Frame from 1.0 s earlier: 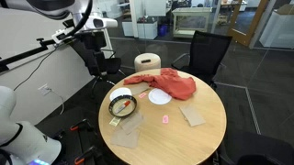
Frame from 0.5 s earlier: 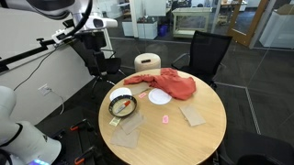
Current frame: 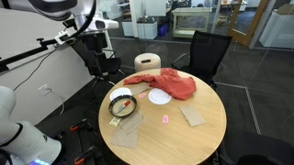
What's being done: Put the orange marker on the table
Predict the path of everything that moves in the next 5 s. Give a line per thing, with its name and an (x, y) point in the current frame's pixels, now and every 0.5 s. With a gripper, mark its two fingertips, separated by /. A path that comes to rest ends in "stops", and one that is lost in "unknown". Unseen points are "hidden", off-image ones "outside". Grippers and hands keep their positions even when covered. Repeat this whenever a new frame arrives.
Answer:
gripper: (108, 80)/(104, 75) (120, 80)/(112, 75) (123, 83)/(114, 79) (123, 85)/(114, 80) (124, 87)/(115, 82) (125, 95)/(117, 89) (125, 100)/(117, 95) (126, 104)/(118, 98) (127, 106)/(120, 100) (128, 107)/(121, 102) (126, 108)/(123, 105)

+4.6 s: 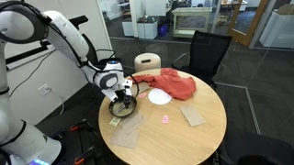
orange-capped marker: (122, 107) (123, 107) (123, 107) (125, 102) (133, 99) (143, 107) (150, 120) (156, 133) (158, 136) stops
gripper: (128, 108)/(121, 102) (126, 108)/(123, 106) (125, 108)/(124, 107) (127, 101)/(126, 100) (135, 97)/(133, 96) (146, 107)/(144, 105) (152, 125)/(150, 122) (158, 135)/(156, 133) (160, 137)/(158, 134) (164, 137)/(159, 131) (167, 132)/(158, 123)

